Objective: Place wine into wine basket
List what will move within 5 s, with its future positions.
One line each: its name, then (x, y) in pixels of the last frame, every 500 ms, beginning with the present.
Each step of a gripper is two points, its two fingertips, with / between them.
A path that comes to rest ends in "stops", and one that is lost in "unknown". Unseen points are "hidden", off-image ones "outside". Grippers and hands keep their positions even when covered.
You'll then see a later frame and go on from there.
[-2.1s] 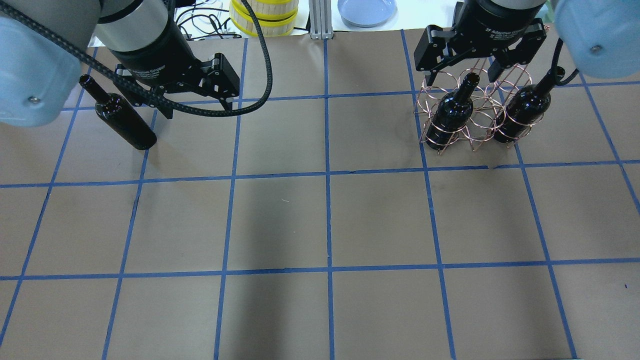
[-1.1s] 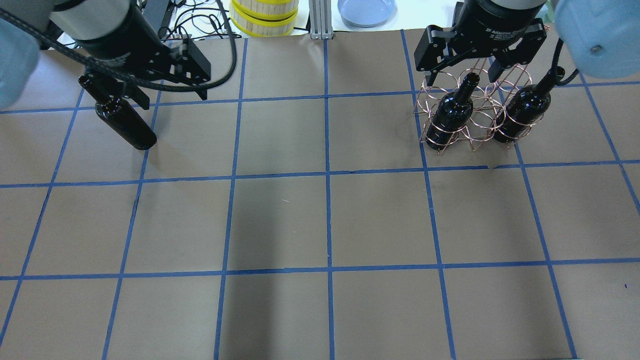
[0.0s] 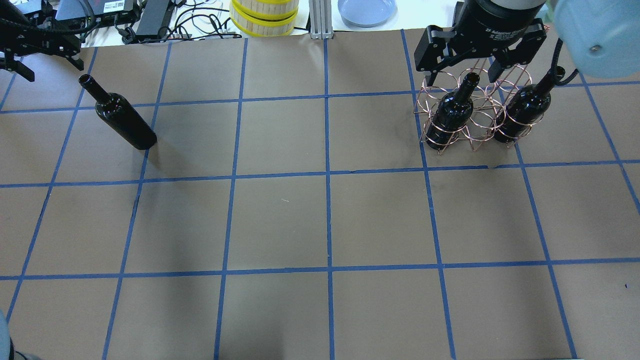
robot's left gripper: (34, 77)/(80, 66) (54, 84)/(95, 78) (67, 88)/(105, 83) (80, 92)/(117, 86) (86, 94)/(115, 90) (88, 97)/(108, 94) (93, 103)/(102, 101) (94, 101)/(98, 101) (91, 101)/(102, 100) (85, 93)/(107, 90) (90, 95)/(107, 93)

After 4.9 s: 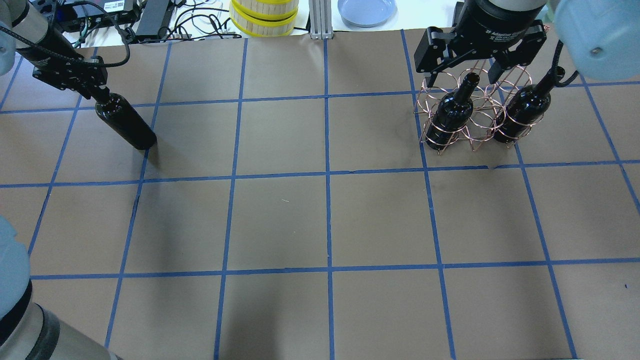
dark wine bottle: (122, 116) (124, 116) (135, 115) (197, 140) (258, 166) (299, 182) (311, 186) stops
robot's left gripper: (89, 95)/(108, 92) (92, 97)/(105, 95) (104, 92)/(117, 90) (162, 119)/(177, 117) (242, 150)/(258, 148) (291, 169)/(307, 167) (301, 175)/(316, 173) (302, 175)/(317, 172) (302, 176)/(318, 173) (299, 176)/(321, 173) (290, 164)/(324, 158)

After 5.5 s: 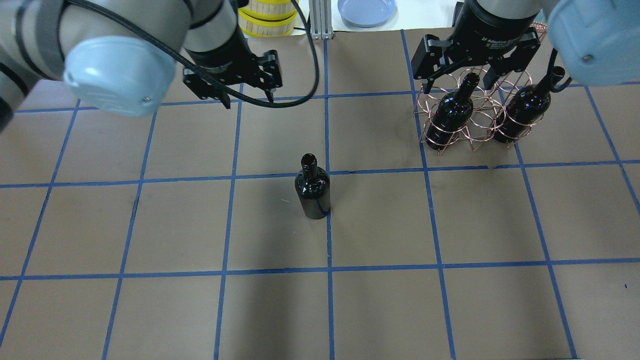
dark wine bottle: (313, 188) (313, 188) (313, 188) (313, 188) (313, 188) (313, 188) (313, 188) (313, 188) (313, 188) (312, 185) (319, 172)
robot's left gripper: (233, 105)/(271, 99) (163, 98)/(207, 92) (148, 119)/(202, 113) (135, 118)/(189, 118) (134, 118)/(189, 118) (137, 119)/(191, 119) stops
robot's right gripper: (429, 86)/(486, 82) (422, 89)/(479, 85) (379, 106)/(434, 104) (308, 138)/(359, 141) (286, 141)/(331, 144) (294, 154)/(340, 155) (296, 163)/(341, 164) (291, 168)/(335, 168) (300, 171)/(327, 171) (305, 169)/(321, 169) (311, 157)/(327, 158)

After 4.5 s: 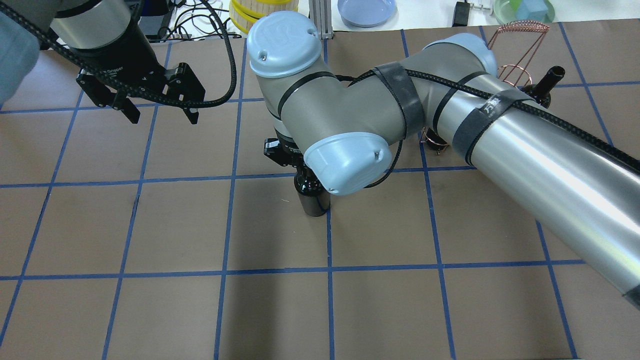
dark wine bottle: (312, 185) (319, 172) (360, 146) (424, 125) (498, 113) (529, 92) (523, 86) (513, 82) (506, 83) (501, 88) (495, 96)
robot's right gripper: (305, 169)/(321, 169) (312, 156)/(328, 157) (356, 125)/(374, 126) (430, 92)/(450, 93) (516, 74)/(537, 74) (560, 50)/(582, 49) (548, 32)/(567, 31) (536, 37)/(554, 37) (527, 44)/(544, 43) (523, 46)/(541, 45) (511, 60)/(527, 59)

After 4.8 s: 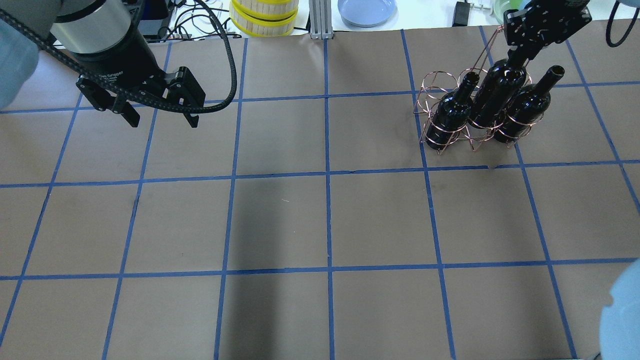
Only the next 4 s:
dark wine bottle: (498, 91) (491, 103) (490, 107) stops
robot's right gripper: (517, 52)/(533, 51) (507, 67)/(523, 66) (506, 69)/(522, 68) (496, 67)/(536, 63) (504, 52)/(553, 48) (523, 59)/(584, 57) (507, 79)/(570, 78) (437, 88)/(498, 90) (425, 84)/(484, 82)

